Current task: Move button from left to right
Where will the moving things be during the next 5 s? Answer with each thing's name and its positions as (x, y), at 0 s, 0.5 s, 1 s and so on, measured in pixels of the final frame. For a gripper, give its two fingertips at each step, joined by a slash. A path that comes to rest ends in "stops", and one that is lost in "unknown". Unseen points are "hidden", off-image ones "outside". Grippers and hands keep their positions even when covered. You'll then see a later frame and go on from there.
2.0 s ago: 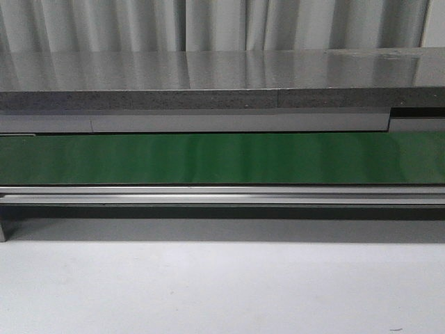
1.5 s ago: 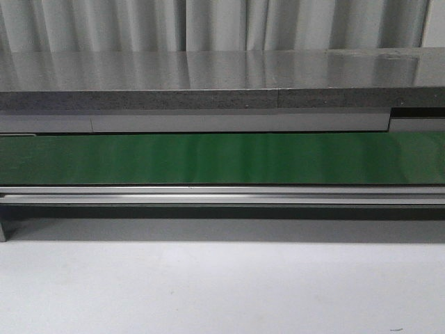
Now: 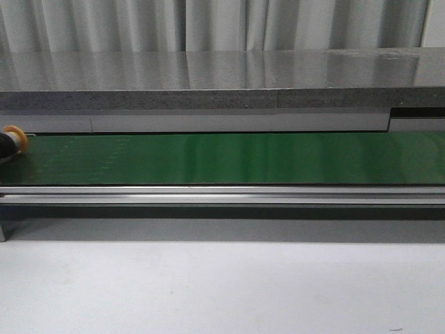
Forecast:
yellow push button with black body: (1, 149) (24, 152) (45, 153) (70, 153) (96, 153) (125, 153) (155, 153) (184, 153) (211, 152) (240, 152) (273, 152)
robot's right gripper: outside outside outside outside outside outside outside outside outside outside (362, 111)/(417, 123)

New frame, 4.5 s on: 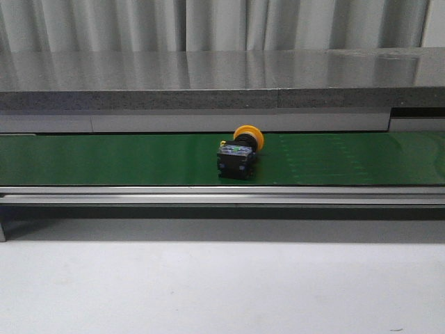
yellow push button with black body: (240, 152) (273, 152) (296, 152) (319, 152) (346, 135) hidden hidden hidden hidden hidden hidden
robot's right gripper: outside (362, 111)/(417, 123) (294, 126)/(342, 134) (304, 157)/(340, 159) (312, 150)/(343, 151) (425, 62)/outside outside outside outside stops

